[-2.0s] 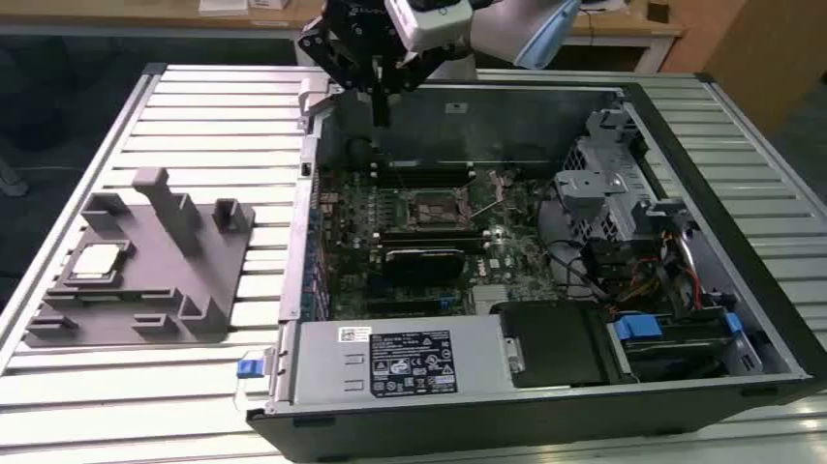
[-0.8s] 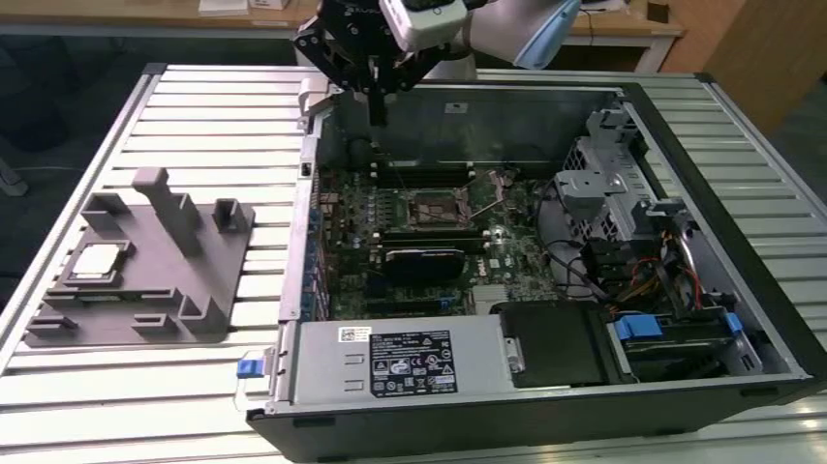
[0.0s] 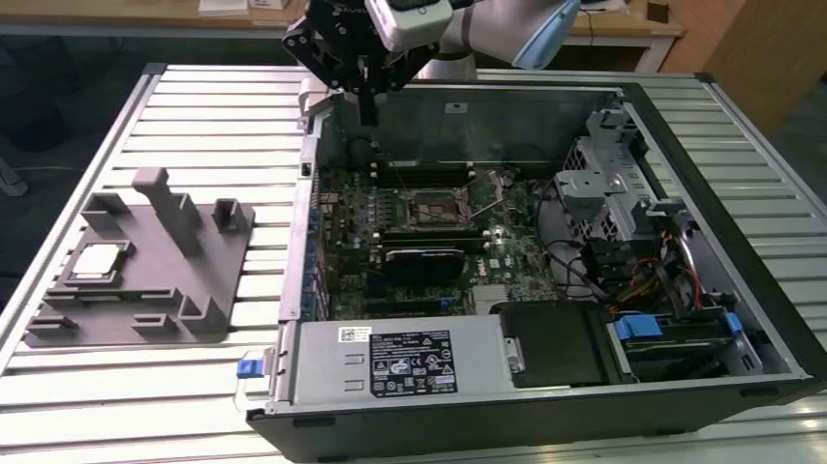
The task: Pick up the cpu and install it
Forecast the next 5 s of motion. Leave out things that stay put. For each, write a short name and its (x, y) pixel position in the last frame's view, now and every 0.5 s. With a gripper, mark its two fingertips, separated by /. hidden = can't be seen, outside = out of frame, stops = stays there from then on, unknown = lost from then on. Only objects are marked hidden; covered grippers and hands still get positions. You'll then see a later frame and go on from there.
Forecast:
gripper: (368, 121)/(368, 121) (362, 121)/(361, 121) (355, 121)/(354, 121) (348, 121)/(347, 121) (341, 121)/(340, 121) (335, 121)/(334, 121) (329, 121)/(329, 121) (324, 121)/(324, 121) (322, 121)/(321, 121) stops

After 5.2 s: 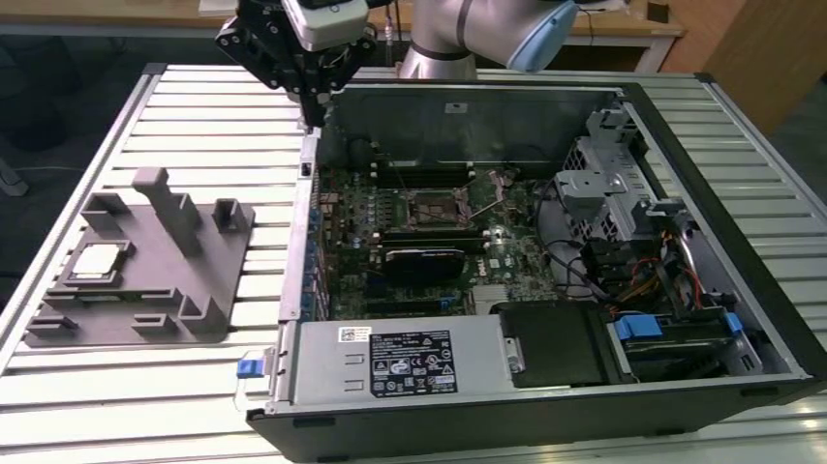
gripper: (316, 121)/(315, 121) (313, 121)/(312, 121) (310, 121)/(310, 121) (307, 121)/(306, 121) (302, 121)/(301, 121) (294, 121)/(293, 121) (283, 121)/(283, 121) (270, 121)/(270, 121) (256, 122)/(256, 122) (241, 124)/(241, 124) (227, 125)/(226, 125)

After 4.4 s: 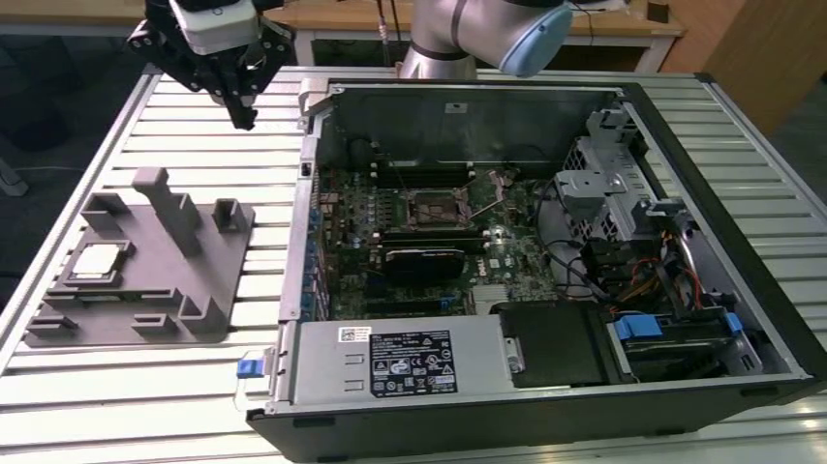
gripper: (245, 123)/(244, 123) (230, 124)/(229, 124) (216, 126)/(216, 126) (204, 126)/(203, 126) (192, 127)/(191, 127) (182, 128)/(181, 128) (173, 128)/(172, 128) (163, 128)/(162, 128) (153, 129)/(153, 129) (142, 130)/(142, 130) (132, 131)/(131, 131)

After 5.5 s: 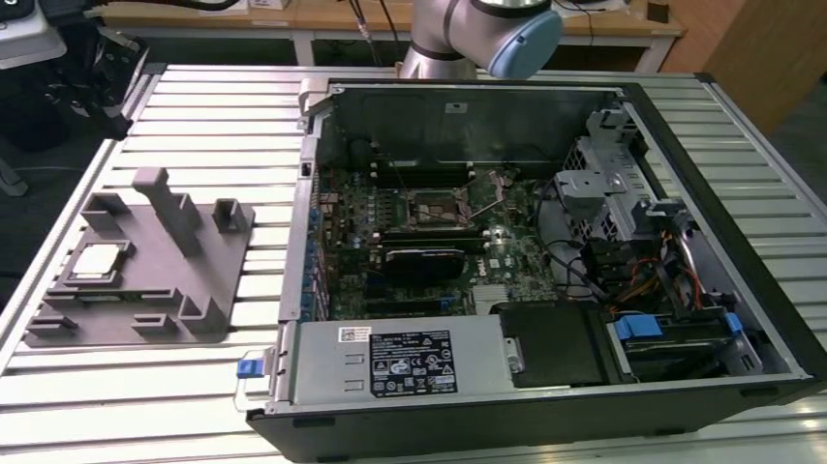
gripper: (121, 133)/(121, 133) (111, 134)/(111, 134) (103, 137)/(103, 137) (98, 142)/(98, 142) (95, 147)/(94, 147) (93, 153)/(92, 153) (91, 158)/(90, 158) (88, 162)/(87, 162) (86, 167)/(85, 167) (85, 171)/(84, 171) (83, 176)/(82, 176)

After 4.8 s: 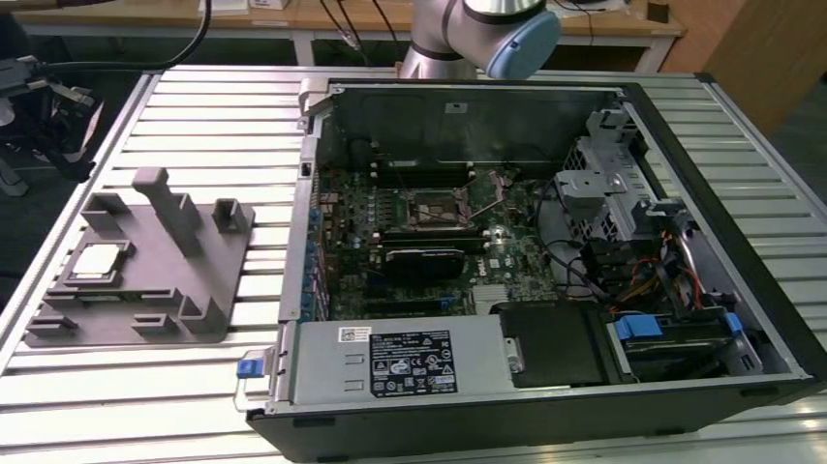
gripper: (84, 174)/(83, 174) (81, 179)/(81, 179) (80, 184)/(79, 184) (78, 188)/(77, 188) (78, 191)/(77, 191) (77, 192)/(77, 192) (77, 192)/(76, 192) (75, 193)/(75, 193) (75, 196)/(75, 196) (74, 201)/(74, 201) (72, 206)/(71, 206)

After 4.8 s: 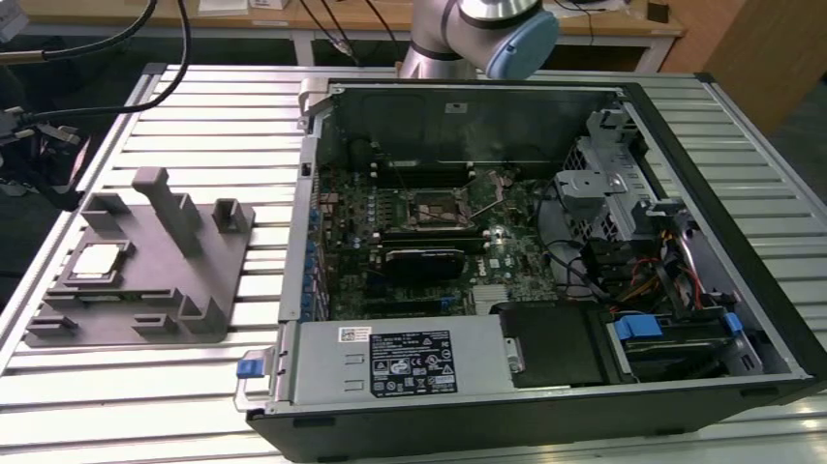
gripper: (73, 204)/(72, 204) (71, 211)/(71, 211) (72, 219)/(71, 219) (72, 224)/(72, 224) (73, 227)/(73, 227) (74, 229)/(74, 229) (74, 231)/(74, 231) (74, 233)/(74, 233) (76, 237)/(76, 237) (80, 242)/(80, 242) (84, 246)/(83, 246)

